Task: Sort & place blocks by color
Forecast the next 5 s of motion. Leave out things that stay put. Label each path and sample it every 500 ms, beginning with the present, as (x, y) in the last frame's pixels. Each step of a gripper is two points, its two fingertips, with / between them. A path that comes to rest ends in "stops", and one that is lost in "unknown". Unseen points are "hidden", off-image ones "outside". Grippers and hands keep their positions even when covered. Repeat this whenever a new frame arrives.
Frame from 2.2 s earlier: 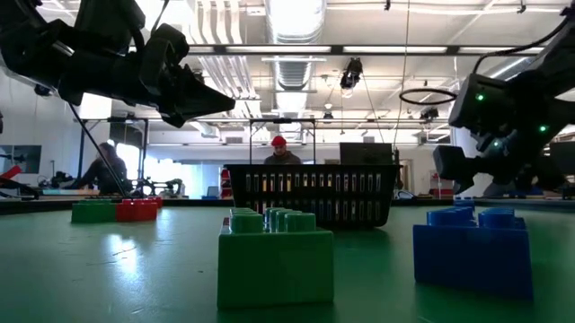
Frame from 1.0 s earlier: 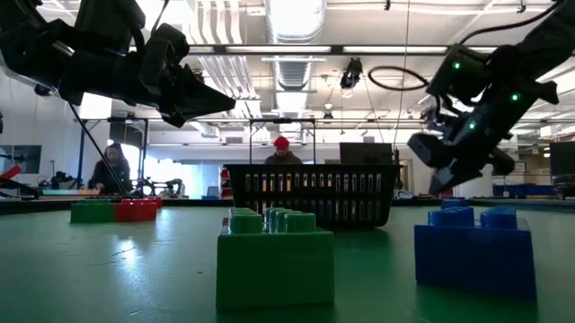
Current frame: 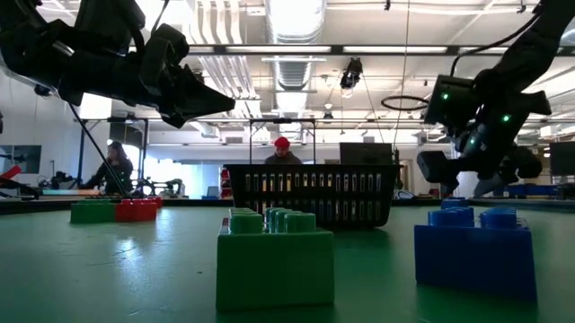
small blue curved block: (455, 205) (430, 205) (420, 205) (420, 205) (424, 205) (424, 205) (424, 205) (427, 204) (428, 192) (375, 139) (330, 124)
robot's right gripper: (445, 196)/(475, 194) (416, 204)/(438, 202) (399, 189)/(416, 188) (395, 191)/(401, 193) (420, 182)/(420, 182) (435, 183)/(434, 182) (426, 189)/(416, 183) (438, 211)/(426, 205) (435, 197)/(430, 196) (394, 143)/(393, 147) (328, 132)/(329, 140)

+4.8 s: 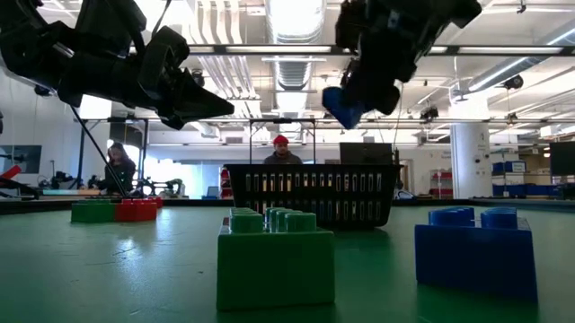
small blue curved block: (343, 107) (310, 150) hidden hidden hidden hidden hidden hidden hidden hidden hidden
robot's left gripper: (234, 109)/(234, 109) (234, 110)/(234, 110) (234, 109)/(234, 109) (234, 109)/(234, 109) (234, 109)/(234, 109) (234, 109)/(234, 109) (234, 110)/(234, 110) (234, 110)/(234, 110) (213, 112)/(213, 112) (149, 132)/(149, 132) (115, 129)/(112, 128)
robot's right gripper: (340, 110)/(340, 120) (310, 157)/(311, 164) (323, 192)/(322, 195) (333, 154)/(330, 156) (358, 104)/(358, 105) (375, 128)/(375, 128) (384, 148)/(384, 148) (458, 144)/(458, 144) (488, 166)/(488, 166) (466, 169)/(466, 169) (465, 167)/(465, 167)

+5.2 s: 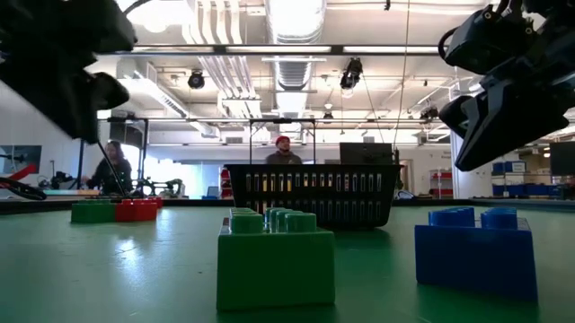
green block: (93, 211) (93, 211) (93, 211) (92, 212) (137, 186) (252, 120) (285, 149) hidden hidden hidden hidden
red rectangular block: (136, 210) (136, 210) (136, 210) (136, 210) (139, 210) (147, 209) stops
robot's left gripper: (92, 140)/(79, 135) (54, 165)/(15, 159) (100, 179)/(70, 187) (107, 207)/(74, 218) (108, 200)/(91, 204) (251, 124)/(253, 123) (285, 152)/(289, 151) (283, 165)/(287, 165) (278, 167)/(283, 167) (282, 165)/(287, 165) (285, 165)/(290, 164)
robot's right gripper: (463, 168)/(463, 168) (465, 186)/(465, 186) (463, 189)/(463, 189) (463, 189)/(463, 189) (463, 189)/(463, 189) (459, 185)/(459, 185) stops

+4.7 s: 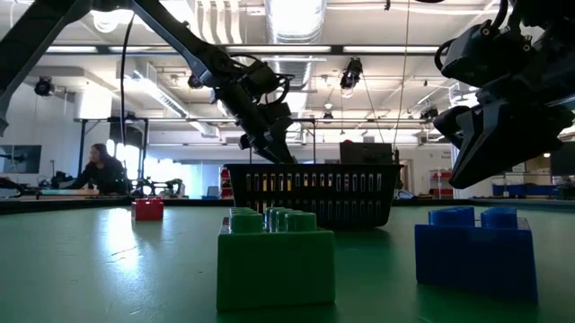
blue rectangular block: (475, 253) (475, 253) (475, 253) (475, 253) (475, 253) (475, 253) (475, 253) (473, 253) (460, 250) (448, 248) (410, 227)
robot's left gripper: (284, 164)/(288, 163) (285, 164)/(290, 164) (286, 175)/(290, 174) (286, 160)/(293, 159) (266, 133)/(266, 132) (223, 122)/(223, 122) (202, 119)/(202, 119) (194, 113)/(194, 113) (194, 116)/(194, 116) (194, 121)/(194, 121) (195, 121)/(195, 121)
robot's right gripper: (457, 186)/(457, 186) (457, 186)/(457, 186) (457, 187)/(457, 187) (457, 187)/(457, 187) (446, 179)/(446, 179) (433, 155)/(431, 156) (455, 144)/(430, 153) (517, 139)/(454, 158) outside/(450, 116) (543, 191)/(414, 188) (501, 272)/(404, 255)

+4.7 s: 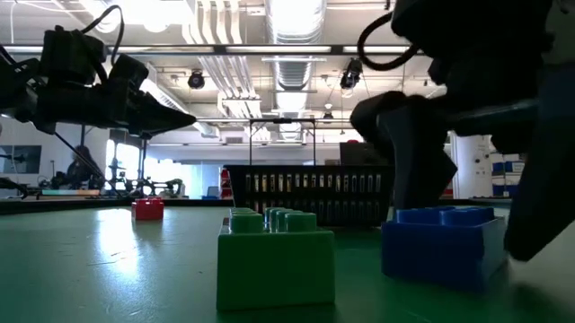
blue rectangular block: (443, 247) (389, 215) (334, 183) (302, 163) hidden hidden hidden hidden hidden hidden hidden
red rectangular block: (147, 209) (147, 209) (147, 209) (147, 209) (147, 209) (147, 209) (164, 199) (205, 176) (246, 152) (270, 137) hidden
robot's left gripper: (194, 121)/(194, 121) (195, 122)/(195, 121) (195, 122)/(195, 122) (193, 122)/(193, 122) (203, 137)/(203, 137) (151, 167)/(150, 164) (149, 201)/(152, 207) (160, 199)/(160, 201) (243, 123)/(247, 121) (284, 162)/(288, 162) (281, 172)/(288, 172)
robot's right gripper: (513, 248)/(410, 234) (491, 253)/(425, 246) (303, 121)/(297, 126) (316, 177)/(316, 177) (355, 133)/(352, 134) (409, 97)/(408, 97) (419, 116)/(419, 116) (415, 123)/(415, 124) stops

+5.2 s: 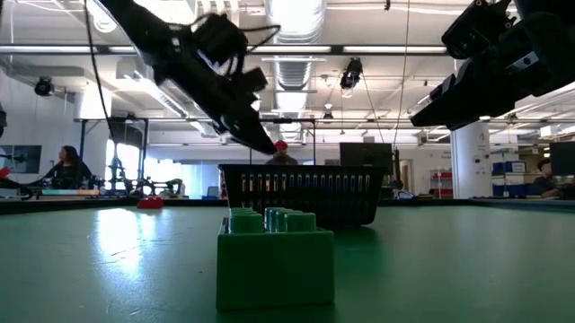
red curved block: (150, 203) (150, 203) (150, 203) (149, 203) (148, 203) (155, 194) (190, 154) hidden hidden hidden hidden
robot's left gripper: (271, 153)/(275, 153) (194, 131)/(196, 132) (159, 167)/(159, 167) (157, 178)/(158, 182) (156, 197)/(154, 201) (151, 196)/(150, 198) (211, 137)/(211, 135) (286, 132)/(286, 131) (303, 154)/(304, 153) (291, 119)/(292, 116) (247, 106)/(246, 105)

